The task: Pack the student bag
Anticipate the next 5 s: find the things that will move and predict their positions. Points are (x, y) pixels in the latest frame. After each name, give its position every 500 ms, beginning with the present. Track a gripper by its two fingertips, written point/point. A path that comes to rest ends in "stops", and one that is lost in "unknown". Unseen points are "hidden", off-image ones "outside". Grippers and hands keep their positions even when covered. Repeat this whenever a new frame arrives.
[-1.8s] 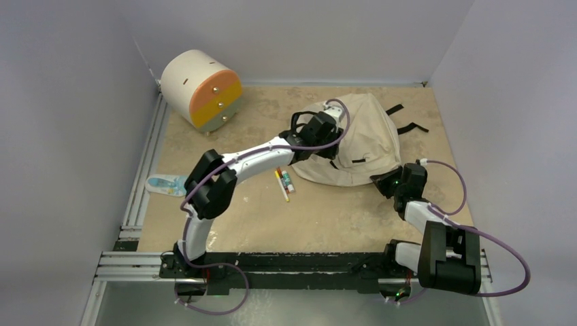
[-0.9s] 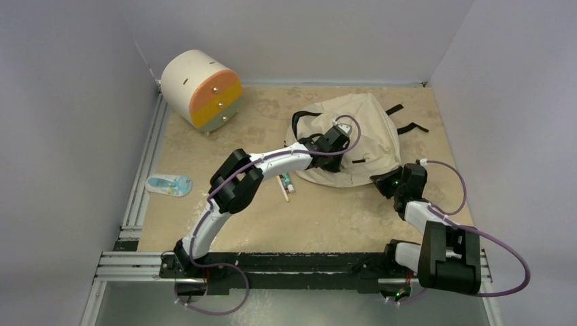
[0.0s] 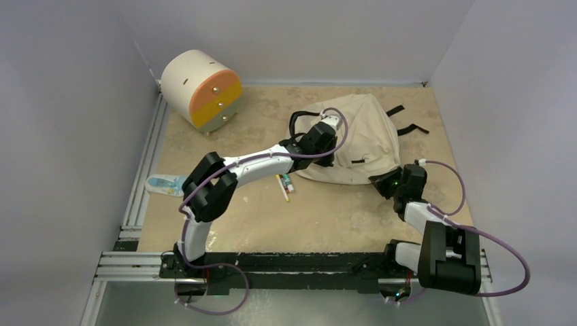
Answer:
beige backpack: (347, 140) (347, 140) (344, 138) (338, 137) (335, 138) (334, 138) (334, 138) (334, 137) (336, 136) (339, 140) (342, 146)
robot's left gripper: (331, 157)/(333, 158) (328, 158)/(330, 158) (322, 152)/(323, 153) (310, 151)/(311, 151) (305, 148)/(306, 148) (305, 148)/(306, 148) (304, 148)/(306, 148) (296, 134)/(297, 134) (282, 114)/(283, 114) (283, 131)/(284, 131) (314, 161)/(315, 162)
robot's right gripper: (371, 178)/(371, 178) (370, 173)/(376, 180) (370, 153)/(378, 157) (321, 151)/(334, 145) (313, 161)/(323, 147) (308, 161)/(313, 146) (311, 159)/(311, 158) (315, 154)/(315, 154) (325, 152)/(325, 152) (324, 151)/(331, 144) (330, 153)/(338, 149)

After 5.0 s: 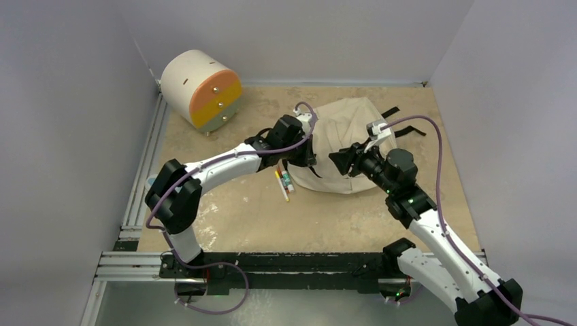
beige backpack: (342, 146) (343, 148) (343, 145) (343, 145) (343, 144) (343, 144) (343, 145) (344, 146) (345, 150) (347, 157) (349, 159)
green and white glue stick: (288, 181) (296, 194) (298, 195) (298, 195) (298, 195) (298, 195) (298, 195) (298, 195) (299, 196) (301, 203) (301, 205)
robot's left gripper: (315, 163)/(316, 163) (306, 157)/(307, 157) (300, 150)/(301, 150) (300, 150)/(301, 150) (299, 149)/(300, 149) (301, 145)/(302, 146) (289, 126)/(290, 126) (290, 113)/(291, 113) (284, 124)/(285, 124) (305, 141)/(306, 141) (317, 152)/(317, 153)
robot's right gripper: (331, 153)/(339, 149) (326, 162)/(335, 155) (309, 171)/(319, 160) (297, 171)/(307, 160) (300, 165)/(305, 159) (303, 164)/(303, 164) (308, 168)/(308, 168) (312, 172)/(312, 172) (330, 165)/(333, 163) (316, 158)/(327, 150) (315, 162)/(327, 155)

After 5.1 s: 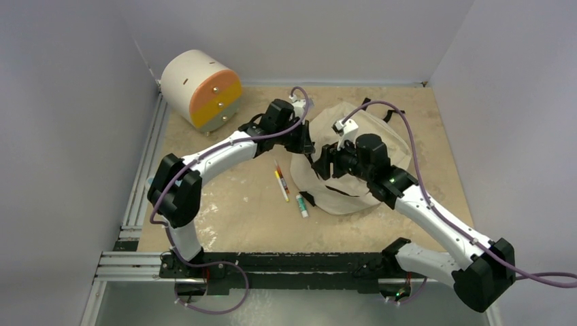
robot's left gripper: (314, 150)/(315, 151) (314, 147)/(314, 147) (310, 142)/(311, 142) (309, 125)/(310, 125) (315, 128)/(316, 128) (304, 134)/(305, 134) (305, 135)/(306, 135) (306, 135)/(306, 135) (306, 135)/(307, 135) (311, 132)/(312, 133) (316, 132)/(317, 132)
robot's right gripper: (312, 164)/(325, 158) (308, 169)/(320, 164) (313, 166)/(313, 166) (315, 168)/(315, 168) (318, 170)/(319, 170) (315, 172)/(326, 168) (302, 159)/(316, 156) (297, 155)/(311, 152) (299, 152)/(301, 152) (303, 155)/(303, 155) (308, 159)/(308, 159)

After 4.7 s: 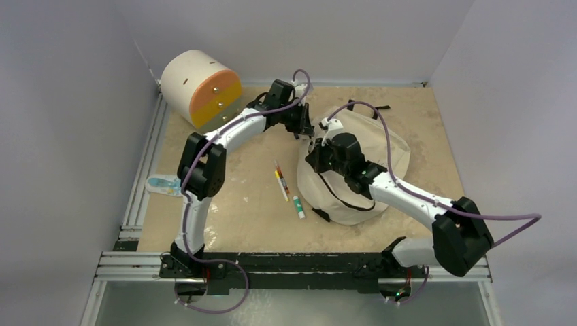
beige backpack: (352, 167) (353, 167) (353, 167) (354, 168) (348, 177) (345, 179) (349, 171) (349, 168) stops
robot's left gripper: (312, 133)/(313, 133) (319, 134)/(320, 134) (321, 135)/(322, 135) (322, 136)/(323, 136) (319, 124)/(319, 124) (313, 117)/(315, 117) (286, 98)/(293, 98) (279, 128)/(286, 128) (317, 134)/(325, 138) (354, 149)/(362, 154) (350, 155)/(358, 160)
robot's right gripper: (306, 158)/(306, 158) (309, 159)/(309, 159) (309, 160)/(309, 160) (309, 163)/(309, 163) (305, 178)/(305, 178) (304, 177)/(304, 177) (325, 150)/(326, 149) (318, 145)/(329, 143) (377, 142)/(389, 151) (389, 162)/(397, 174) (379, 170)/(385, 179)

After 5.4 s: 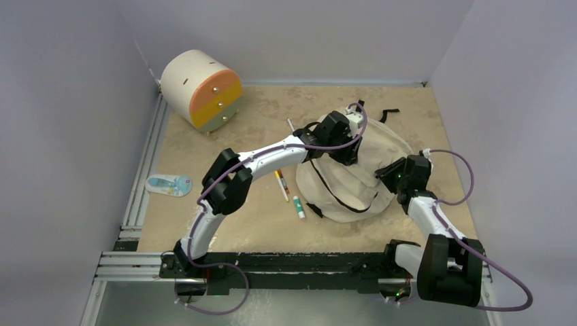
robot's left gripper: (349, 157)/(357, 162) (347, 156)/(355, 160) (353, 157)/(361, 163) (364, 161)/(375, 171) (365, 164)/(376, 174) (366, 167)/(378, 178) (366, 164)/(377, 175) (364, 165)/(374, 175) (362, 167)/(371, 177) (360, 173)/(369, 182) (361, 173)/(366, 180)
robot's right gripper: (377, 171)/(381, 176) (368, 172)/(372, 177) (386, 158)/(394, 169) (390, 155)/(397, 167) (384, 158)/(390, 169) (381, 165)/(382, 166) (379, 166)/(379, 166) stops

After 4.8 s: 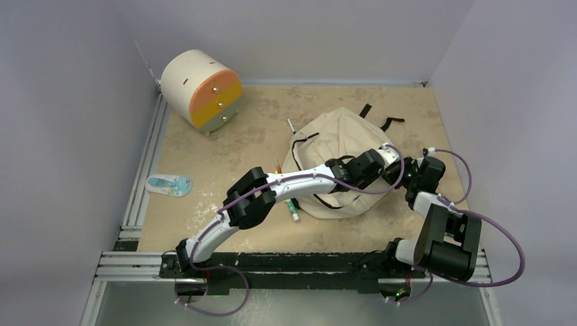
green and white glue stick: (293, 210) (293, 210) (289, 211) (281, 213) (273, 217) (265, 219) (256, 223) (249, 225) (241, 229) (234, 231) (226, 233)
robot's left gripper: (361, 173)/(367, 180) (362, 178)/(363, 180) (355, 172)/(356, 173) (346, 166)/(347, 166) (334, 149)/(335, 150) (321, 122)/(322, 122) (315, 119)/(315, 119) (317, 123)/(317, 123) (317, 122)/(318, 122) (317, 122)/(318, 122) (321, 114)/(322, 114)
robot's right gripper: (375, 166)/(375, 166) (375, 166)/(375, 166) (373, 167)/(373, 167) (373, 168)/(373, 168) (374, 168)/(374, 168) (375, 168)/(375, 168) (377, 164)/(379, 166) (367, 133)/(378, 138) (329, 138)/(345, 138) (326, 145)/(336, 143) (331, 145)/(331, 145)

